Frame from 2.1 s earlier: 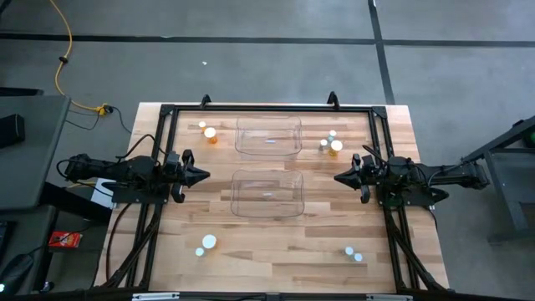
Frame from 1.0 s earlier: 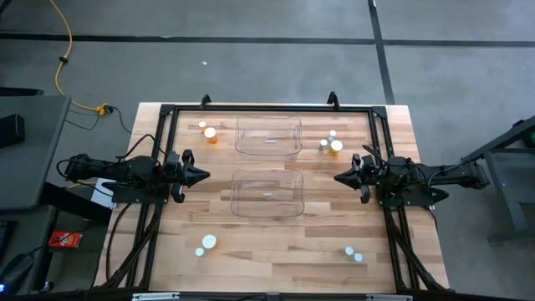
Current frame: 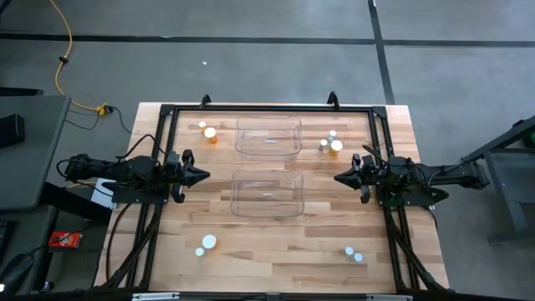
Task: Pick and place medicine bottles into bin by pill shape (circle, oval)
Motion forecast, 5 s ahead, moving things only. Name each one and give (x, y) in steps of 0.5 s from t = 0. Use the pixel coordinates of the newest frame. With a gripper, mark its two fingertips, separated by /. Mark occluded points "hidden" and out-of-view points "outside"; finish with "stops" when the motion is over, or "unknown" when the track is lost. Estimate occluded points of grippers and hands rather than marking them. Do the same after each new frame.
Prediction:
large orange pill bottle with white cap: (335, 148) (335, 148) (335, 148) (335, 148) (335, 148) (335, 148) (335, 148) (335, 148) (335, 148) (335, 148) (317, 155)
robot's left gripper: (209, 175)/(209, 175) (209, 174)/(209, 174) (210, 174)/(209, 174) (209, 174)/(209, 174) (209, 174)/(209, 174) (202, 151)/(202, 154) (214, 147)/(217, 161) stops
robot's right gripper: (334, 178)/(334, 178) (334, 178)/(334, 178) (334, 178)/(334, 178) (334, 178)/(334, 178) (340, 157)/(340, 157) (335, 147)/(339, 141) (337, 147)/(347, 139) (335, 146)/(344, 139) (330, 151)/(339, 143) (332, 150)/(338, 144) (323, 150)/(328, 142)

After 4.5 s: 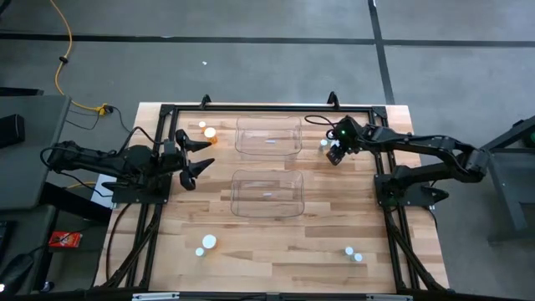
large orange pill bottle with white cap: (335, 148) (317, 155) (299, 162) (290, 144) (281, 138) (276, 136) hidden hidden hidden hidden (282, 135)
robot's left gripper: (212, 144)/(215, 159) (212, 145)/(215, 160) (216, 154)/(216, 170) (215, 151)/(215, 167) (215, 150)/(215, 166) stops
robot's right gripper: (332, 150)/(338, 144) (323, 150)/(328, 142) (302, 166)/(304, 156) (294, 150)/(298, 140) (276, 136)/(281, 128) (275, 136)/(283, 130) (277, 137)/(285, 132) (276, 137)/(284, 131) (274, 138)/(286, 129) (272, 141)/(282, 127) (286, 167)/(289, 148)

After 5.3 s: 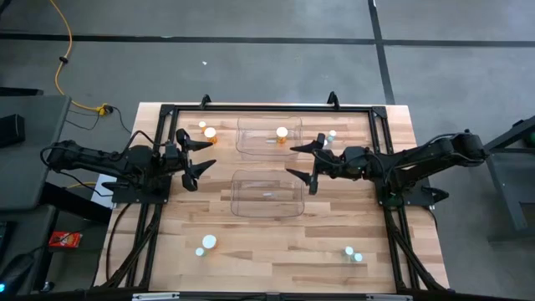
large orange pill bottle with white cap: (211, 135) (211, 135) hidden hidden hidden hidden hidden (213, 130) (228, 149) (237, 145) (246, 140)
robot's left gripper: (213, 144)/(216, 160) (207, 126)/(218, 135) (208, 126)/(219, 131) (209, 127)/(220, 131) (207, 126)/(218, 131) (206, 128)/(217, 133) (207, 129)/(217, 134) (210, 125)/(219, 130) (225, 141)/(228, 151) (226, 147)/(227, 159) (233, 144)/(237, 154)

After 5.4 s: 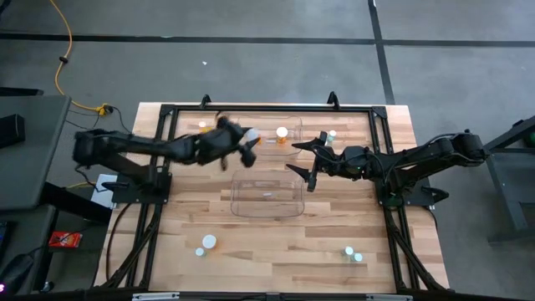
large orange pill bottle with white cap: (253, 137) (262, 134) (267, 134) hidden hidden hidden hidden (264, 136) stops
robot's left gripper: (253, 129)/(259, 137) (258, 128)/(266, 132) (267, 126)/(275, 130) (262, 127)/(271, 131) (261, 127)/(270, 132) (261, 127)/(271, 133) (263, 117)/(273, 125) (250, 149)/(252, 165) (224, 153)/(224, 169) (222, 148)/(224, 163) (222, 148)/(224, 163)
robot's right gripper: (286, 164)/(291, 146) (286, 164)/(291, 146) (286, 164)/(291, 145) (286, 164)/(291, 145) (286, 164)/(291, 145) (286, 164)/(291, 145) (286, 164)/(291, 145) (286, 164)/(291, 145) (287, 162)/(292, 144) (307, 138)/(321, 130) (315, 142)/(328, 137)

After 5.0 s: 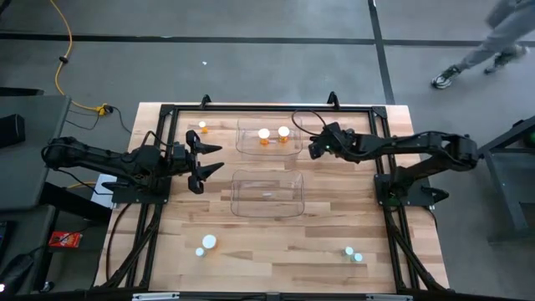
robot's right gripper: (315, 142)/(328, 137) (316, 144)/(330, 139) (317, 145)/(329, 141) (318, 145)/(327, 142) (319, 144)/(327, 142) (320, 144)/(326, 142) (318, 138)/(322, 136) (298, 150)/(300, 146) (294, 153)/(296, 148) (280, 139)/(283, 136) (272, 140)/(276, 138)

